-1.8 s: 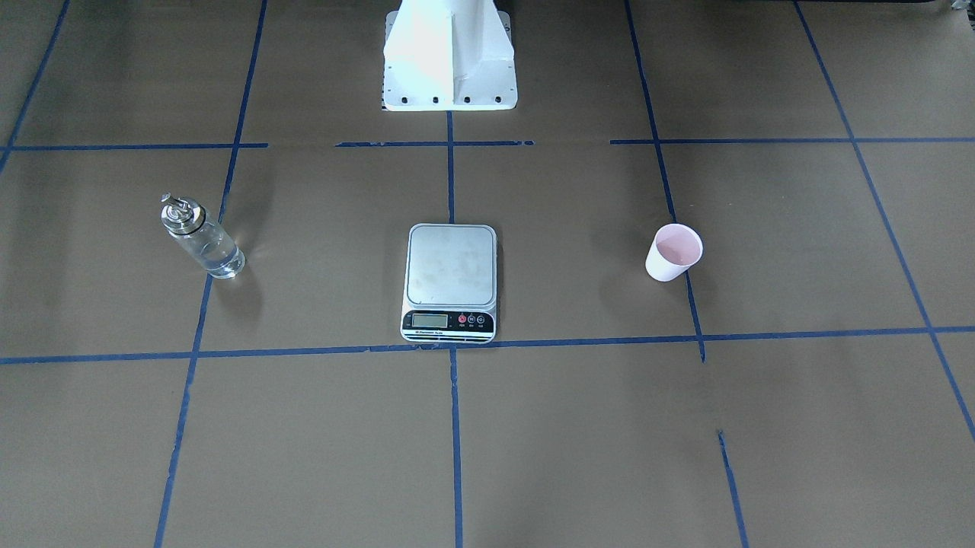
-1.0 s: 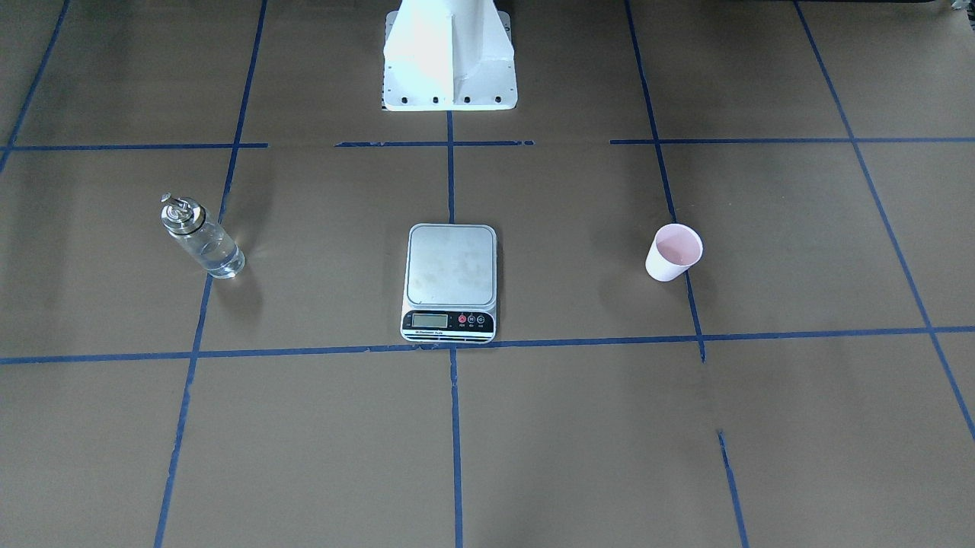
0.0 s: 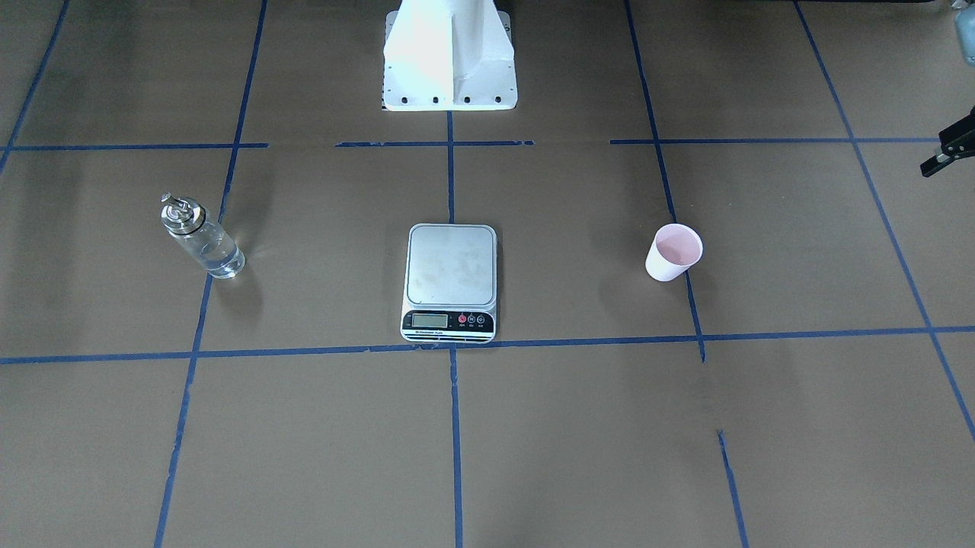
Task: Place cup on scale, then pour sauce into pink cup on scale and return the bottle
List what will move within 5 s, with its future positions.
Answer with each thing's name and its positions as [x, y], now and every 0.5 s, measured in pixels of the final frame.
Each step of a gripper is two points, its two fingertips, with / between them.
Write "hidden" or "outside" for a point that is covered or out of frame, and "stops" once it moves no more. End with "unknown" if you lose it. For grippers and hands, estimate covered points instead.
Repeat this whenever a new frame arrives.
pink cup: [672, 253] [672, 253] [672, 253] [672, 253] [672, 253] [672, 253] [616, 242] [548, 229] [485, 220] [462, 246] [453, 252]
robot's left gripper: outside/[925, 173] [864, 212]/[815, 194] [764, 230]/[715, 216] [729, 240]/[680, 229] [722, 250]/[679, 241] [710, 254]/[678, 247] [689, 252]/[688, 251] [618, 229]/[617, 229] [507, 217]/[506, 217] [483, 242]/[481, 242] [476, 245]/[475, 245]

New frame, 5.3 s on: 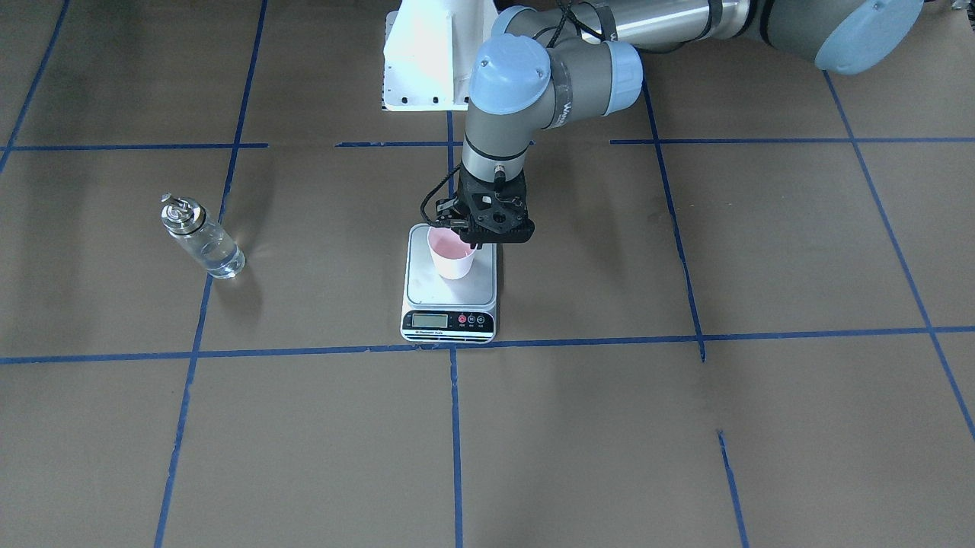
robot's left gripper: [475, 245]/[474, 245] [483, 243]/[461, 242] [514, 203]/[479, 198] [531, 198]/[497, 192] [534, 200]/[499, 194] [535, 200]/[499, 195] [537, 200]/[498, 194] [565, 211]/[522, 205] [703, 233]/[655, 225] [821, 239]/[768, 230] [862, 241]/[808, 231]
robot's right gripper: outside outside outside [81, 221]/[27, 248] [162, 175]/[117, 209] [207, 144]/[159, 175] [217, 166]/[163, 184] [231, 179]/[175, 190] [240, 196]/[184, 205] [241, 209]/[184, 217] [237, 220]/[180, 226]

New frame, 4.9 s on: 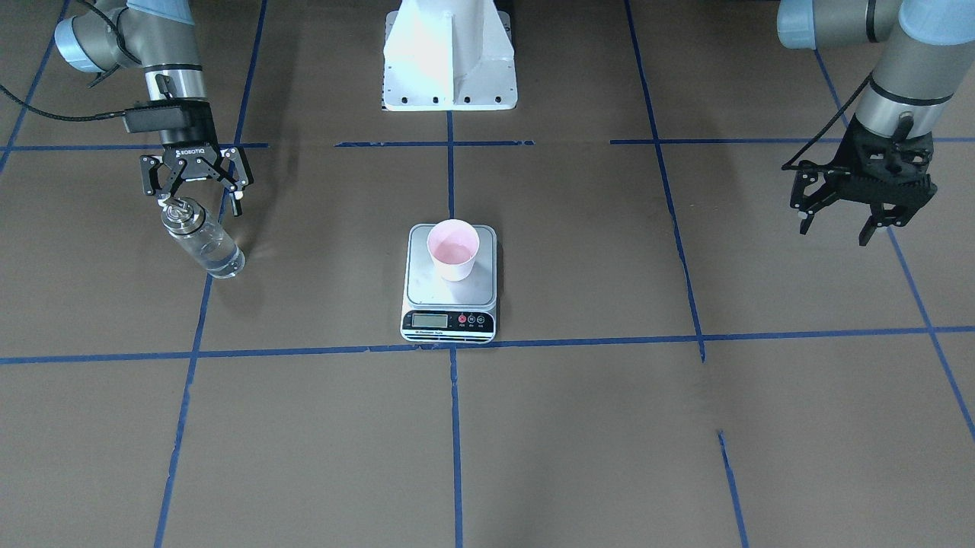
clear glass bottle with metal spout: [204, 239] [204, 239] [204, 239] [204, 239] [204, 239] [203, 240] [201, 240] [220, 242] [250, 245] [307, 258] [340, 263]
robot's right gripper: [236, 217]/[179, 223] [244, 234]/[188, 239] [236, 239]/[179, 243] [234, 249]/[177, 252] [236, 252]/[178, 255] [237, 256]/[182, 260] [229, 259]/[182, 263] [232, 261]/[189, 264] [275, 265]/[231, 268] [345, 282]/[301, 282] [360, 291]/[315, 291]

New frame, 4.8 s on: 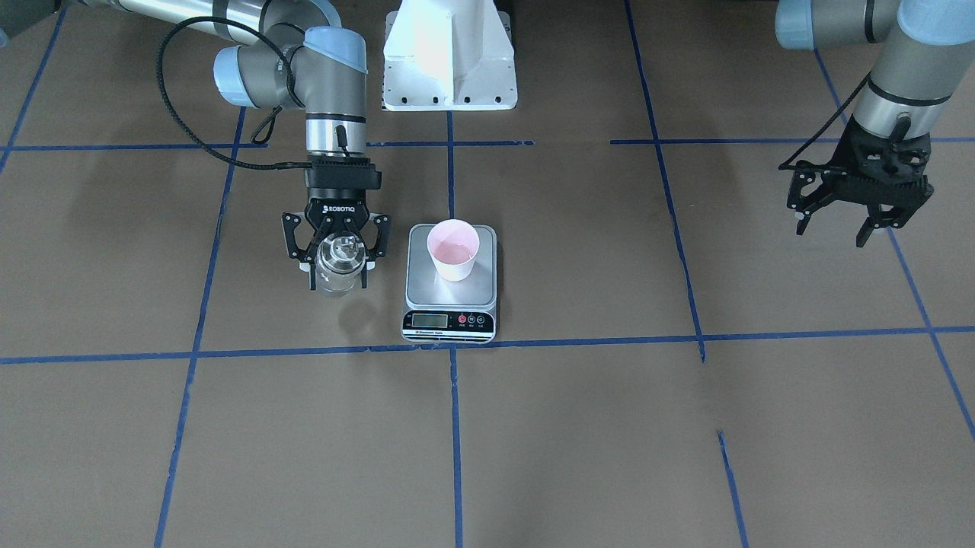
clear glass bottle with metal spout: [338, 265] [341, 261] [344, 256] [344, 252] [343, 249] [341, 246] stops
robot's right gripper: [360, 287]/[316, 288] [361, 291]/[315, 290] [359, 284]/[315, 283] [358, 277]/[322, 275] [353, 267]/[327, 259] [348, 266]/[329, 258] [336, 267]/[324, 257] [334, 266]/[331, 256] stops

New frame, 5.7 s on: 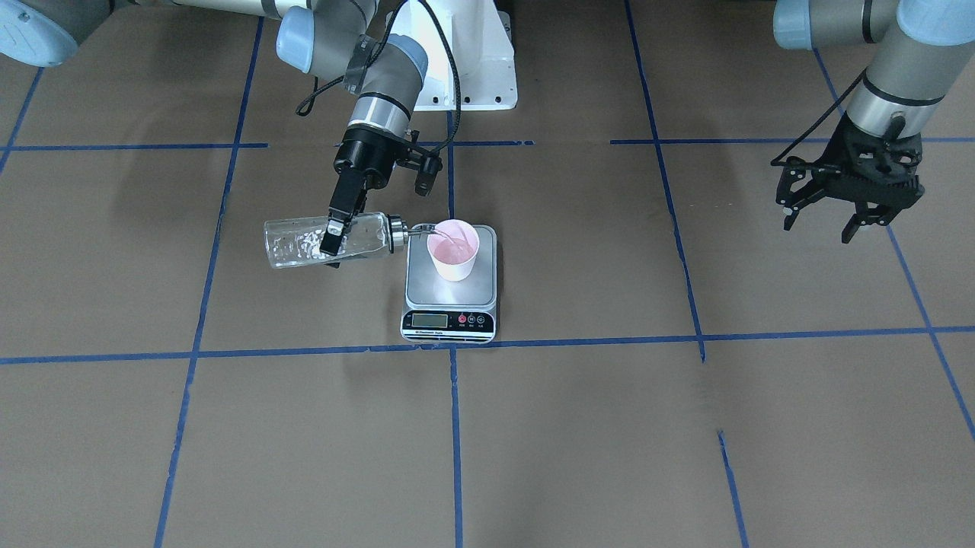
clear glass bottle with metal spout: [334, 239] [324, 235] [315, 231] [306, 227] [268, 230] [229, 234] [212, 242] [202, 250] stops
robot's right gripper: [330, 265]/[328, 254] [343, 262]/[326, 249] [359, 261]/[326, 251] [323, 253]/[279, 251] [272, 252]/[226, 251] [251, 258]/[209, 256] [229, 270]/[188, 266] [223, 277]/[183, 273] stops

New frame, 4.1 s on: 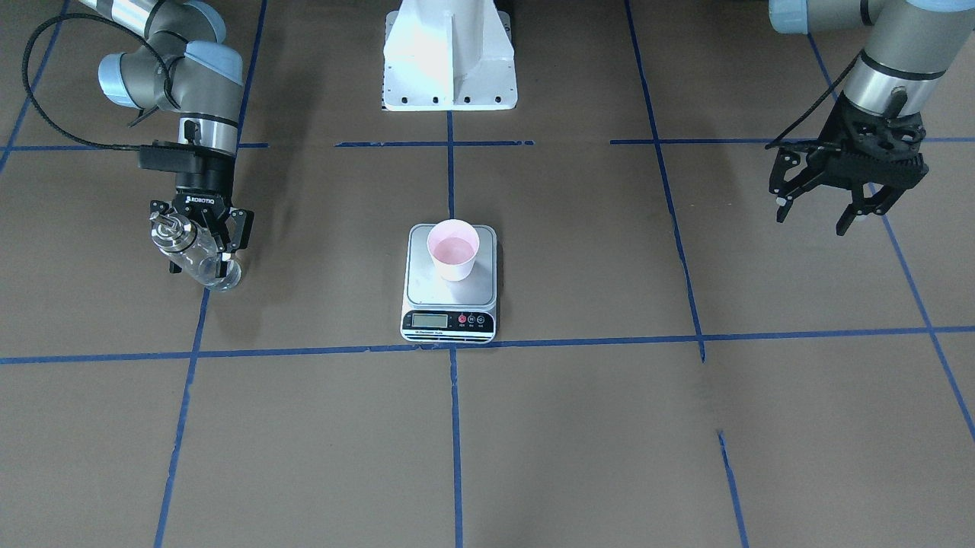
robot's right gripper: [218, 277]/[177, 273] [216, 277]/[175, 273] [216, 277]/[176, 272] [219, 276]/[175, 271] [224, 271]/[167, 265] [213, 257]/[156, 254] [225, 247]/[170, 246] [244, 228]/[190, 230] [227, 204]/[173, 207] [179, 187]/[126, 194] [88, 215]/[30, 225]

